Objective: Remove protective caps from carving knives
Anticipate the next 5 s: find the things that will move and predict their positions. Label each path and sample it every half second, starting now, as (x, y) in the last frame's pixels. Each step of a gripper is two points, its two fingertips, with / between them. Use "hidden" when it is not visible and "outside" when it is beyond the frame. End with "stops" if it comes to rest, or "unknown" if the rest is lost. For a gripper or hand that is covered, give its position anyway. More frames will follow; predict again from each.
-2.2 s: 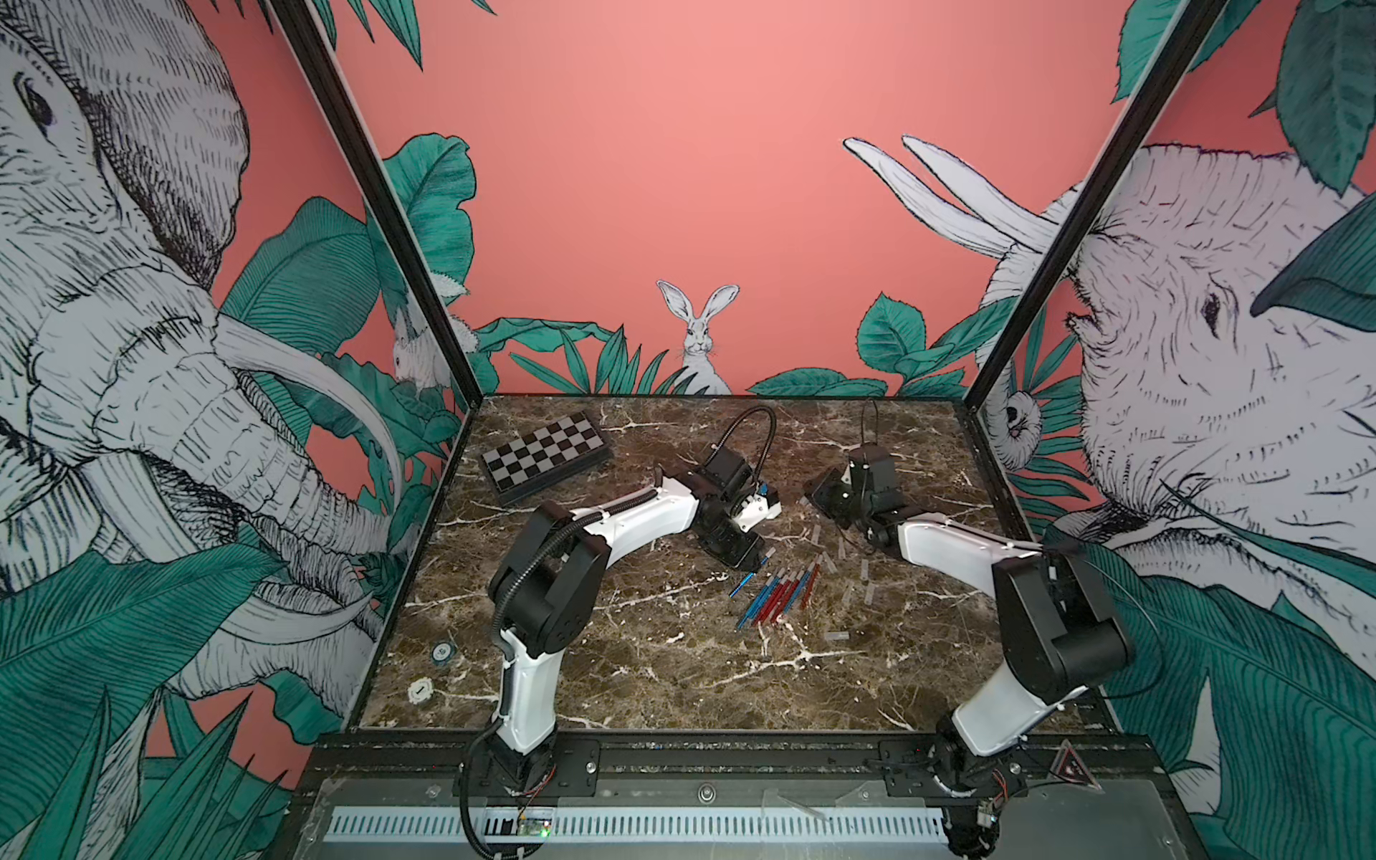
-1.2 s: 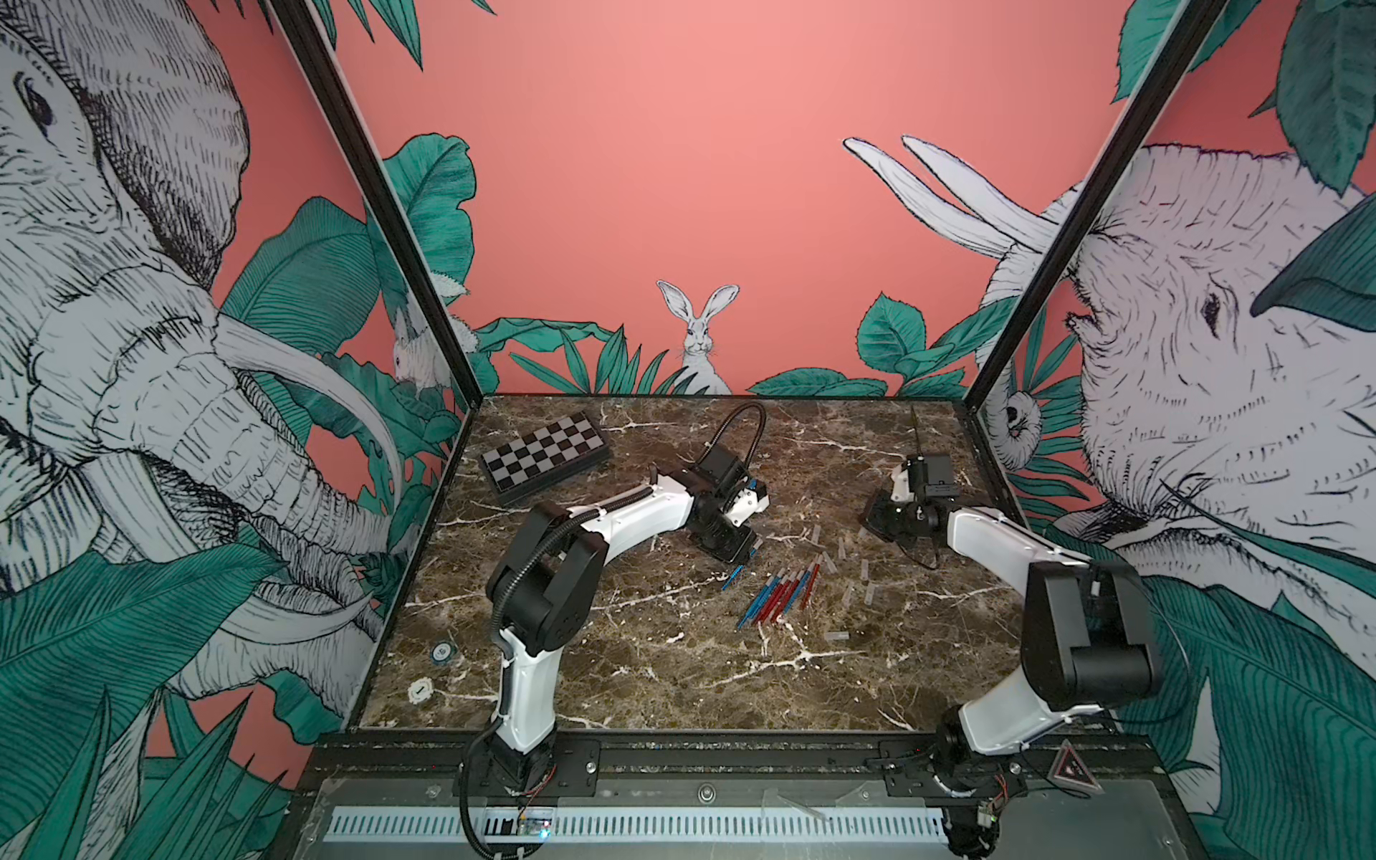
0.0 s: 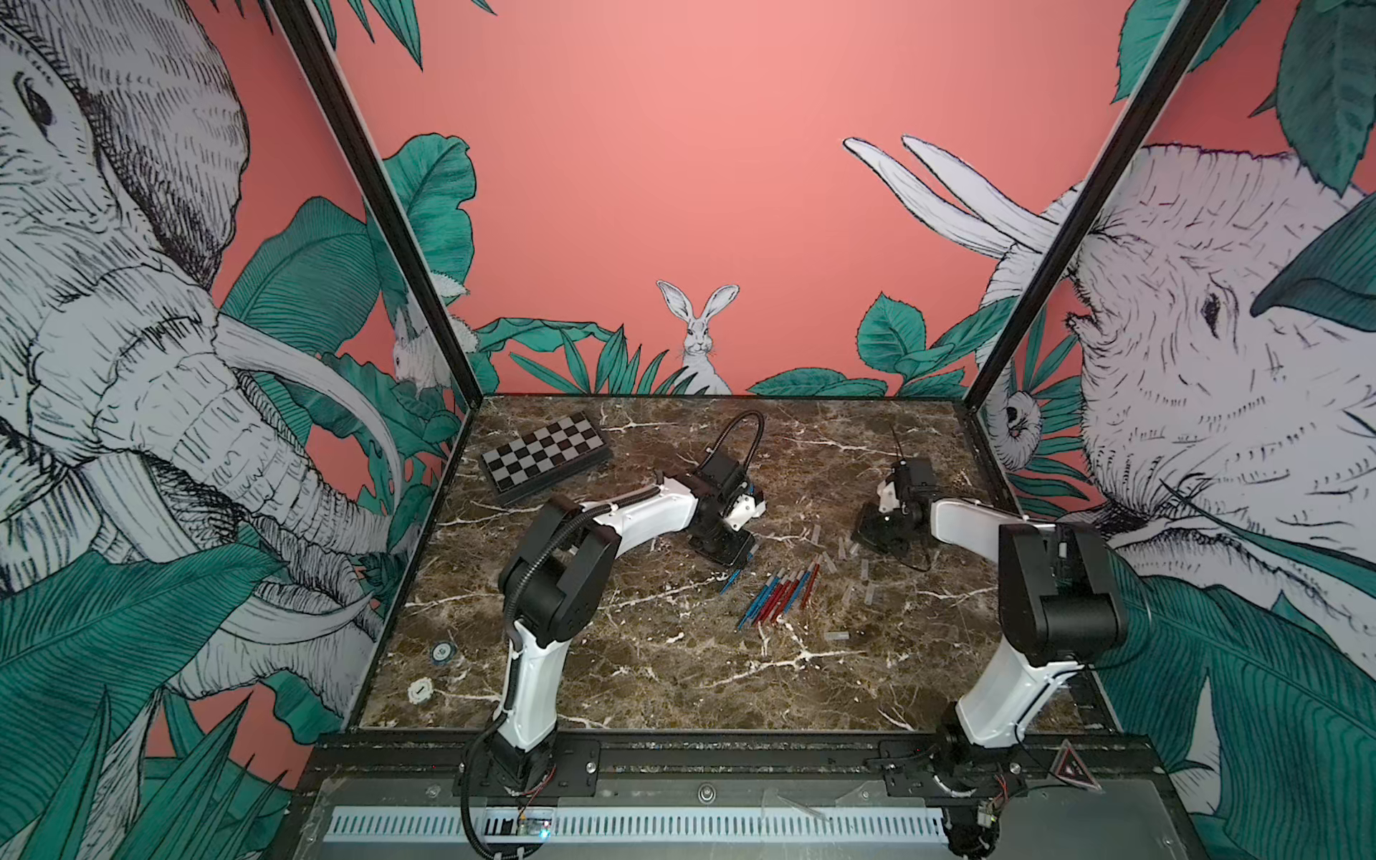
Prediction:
left gripper: (737, 568)/(746, 559) (737, 570)/(746, 561) (735, 572)/(744, 563) (736, 572)/(746, 564) (735, 558)/(748, 548) (707, 493)/(720, 476) (672, 488)/(685, 475) (670, 495)/(683, 483) (667, 499)/(679, 489) stops
right gripper: (851, 540)/(858, 529) (854, 537)/(860, 525) (862, 537)/(869, 522) (865, 544)/(871, 529) (869, 540)/(876, 524) (880, 526)/(891, 507) (892, 540)/(902, 521) stops

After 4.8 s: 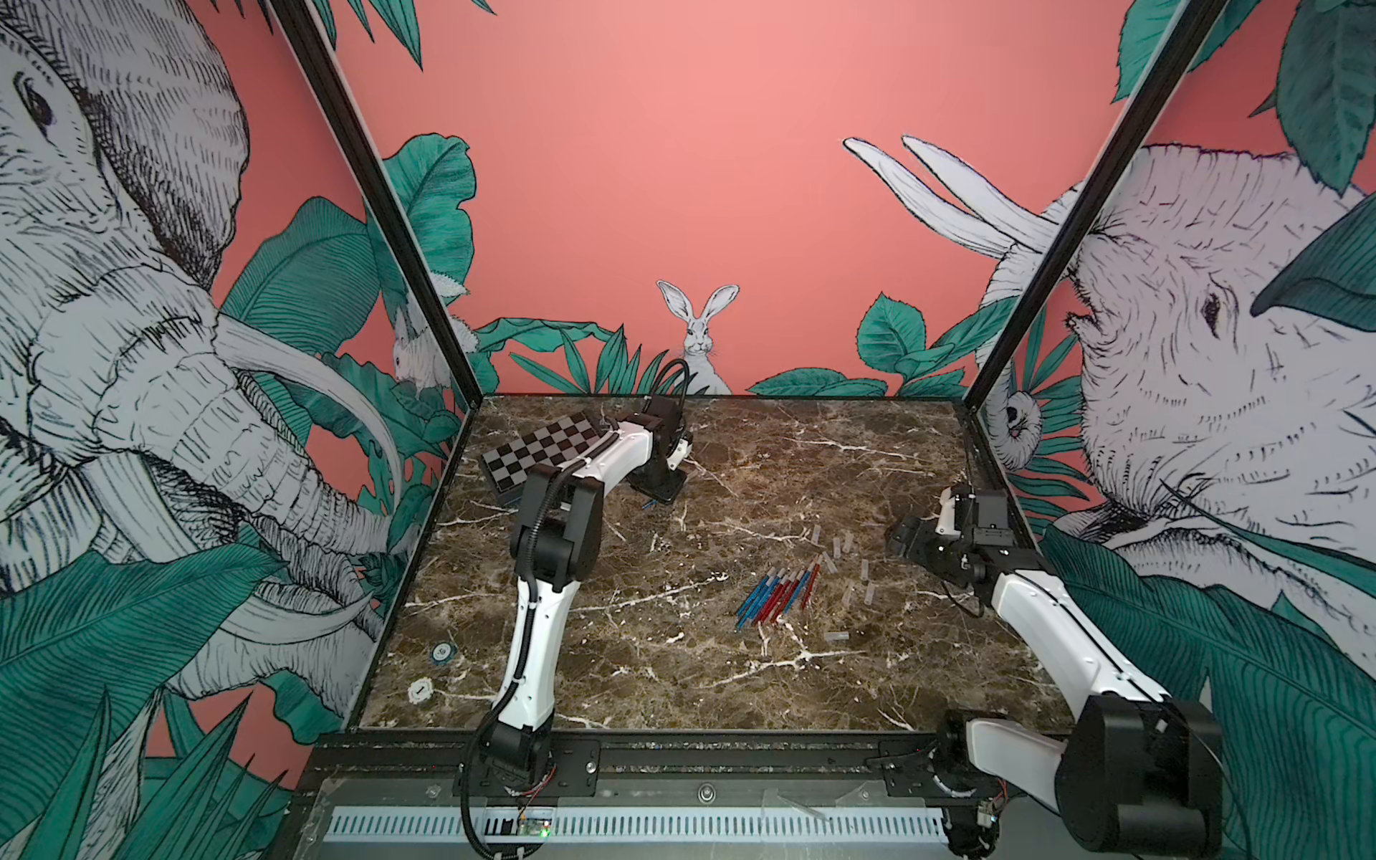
blue carving knife: (660, 497) (664, 501) (668, 503) (706, 505) (728, 531) (744, 544) (759, 553) (763, 555) stops
translucent protective cap: hidden hidden hidden (727, 486) (743, 510) (760, 521) (776, 530) (779, 531) (780, 531) (788, 528) (808, 518)
left gripper: (664, 501)/(673, 492) (669, 501)/(677, 492) (671, 503)/(681, 494) (706, 507)/(715, 496) (727, 533)/(735, 525) (742, 544)/(750, 535) (757, 552)/(766, 543) (761, 553)/(770, 544) (761, 554)/(770, 546) (762, 559)/(771, 550) (757, 574)/(765, 565)
right gripper: (886, 542)/(897, 522) (886, 542)/(897, 522) (884, 540)/(895, 521) (828, 523)/(840, 504) (793, 524)/(806, 505) (784, 524)/(795, 504) (779, 523)/(788, 503) (778, 521)/(783, 509) (782, 522)/(786, 511) (791, 524)/(795, 514) (806, 512)/(811, 501)

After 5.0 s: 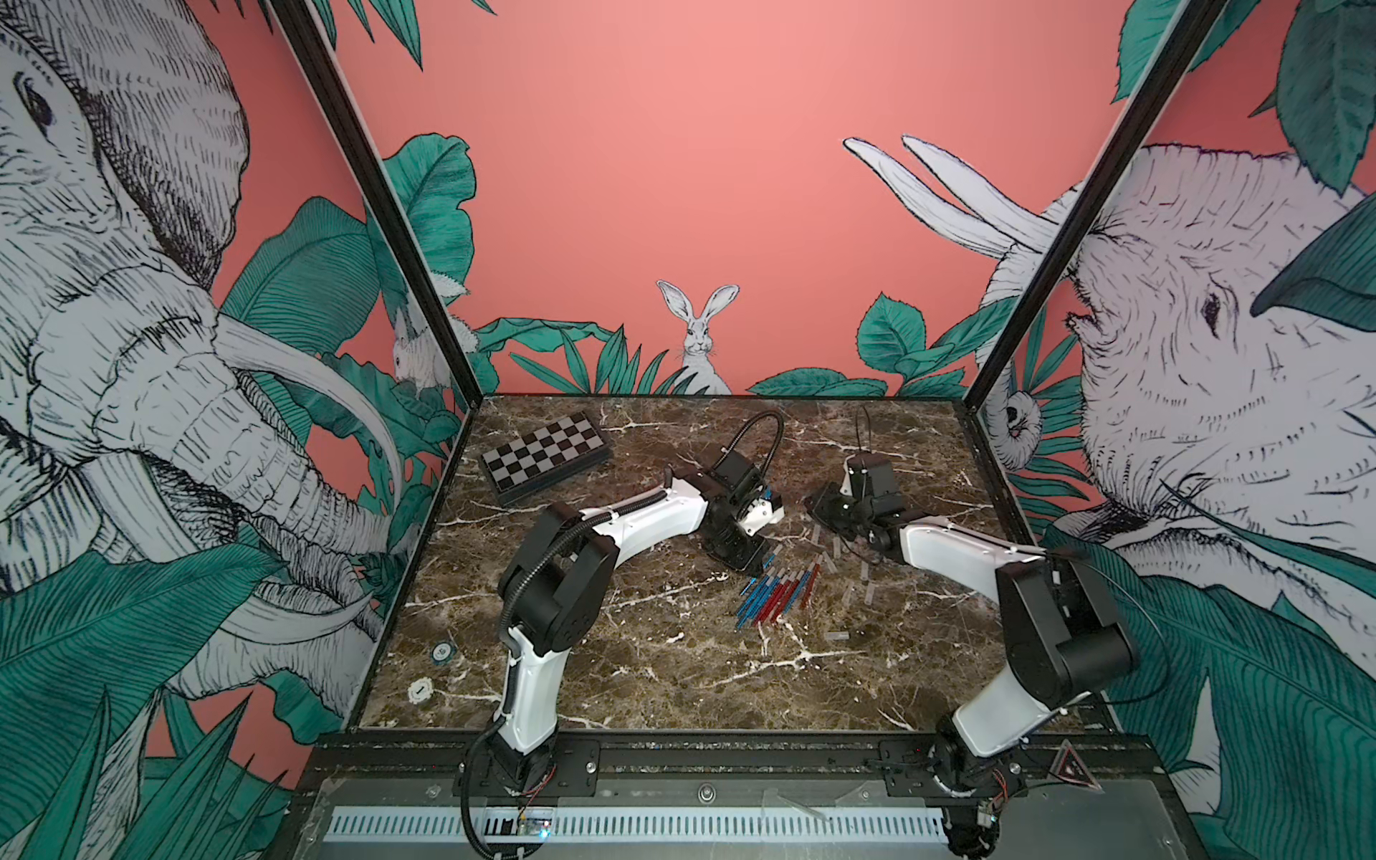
blue carving knife: (761, 565) (755, 565) (748, 564) (727, 555) (725, 563) (728, 572) (733, 580) stops
translucent protective cap: (808, 518) (839, 540) (869, 562) (891, 611) (908, 624) (918, 632) stops
left gripper: (757, 574)/(765, 565) (751, 570)/(760, 562) (746, 567)/(754, 558) (725, 553)/(733, 544) (725, 559)/(733, 551) (728, 570)/(736, 561) (733, 579)/(741, 571) (735, 582)/(744, 574) (744, 574)/(757, 565) (716, 533)/(732, 514) (666, 516)/(680, 488)
right gripper: (806, 512)/(811, 501) (842, 528)/(847, 517) (878, 545)/(884, 532) (894, 565)/(903, 548) (894, 564)/(904, 545) (894, 563)/(905, 544) (892, 563)/(903, 544) (892, 563)/(903, 544) (892, 563)/(903, 544) (901, 524)/(913, 502) (894, 506)/(906, 479)

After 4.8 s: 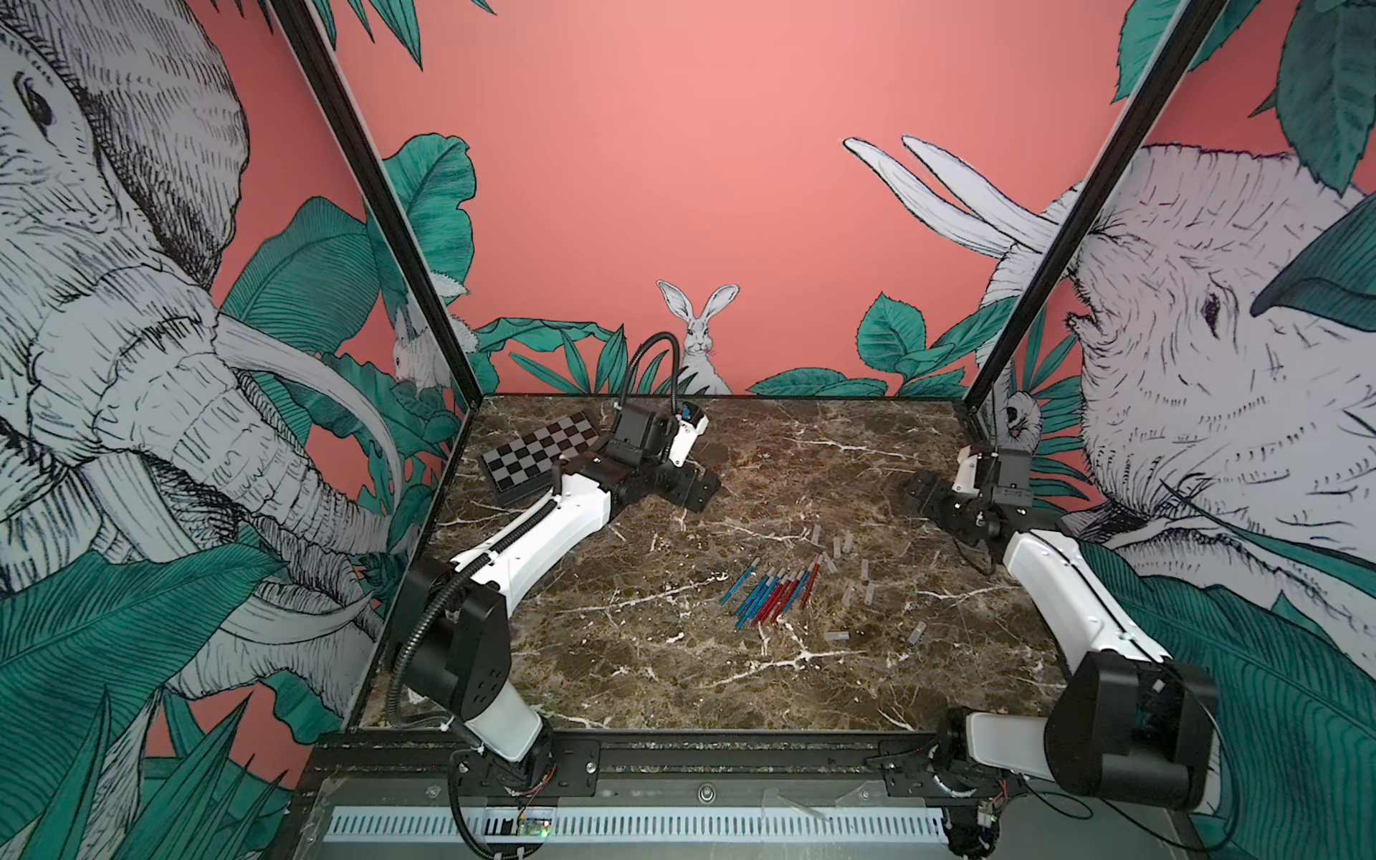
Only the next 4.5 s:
left gripper: (701, 512)/(718, 486) (630, 521)/(640, 491) (591, 531)/(598, 499) (586, 542)/(591, 508) stops
right gripper: (905, 503)/(918, 479) (884, 510)/(894, 479) (881, 512)/(890, 479) (874, 534)/(881, 502) (871, 547)/(876, 516) stops

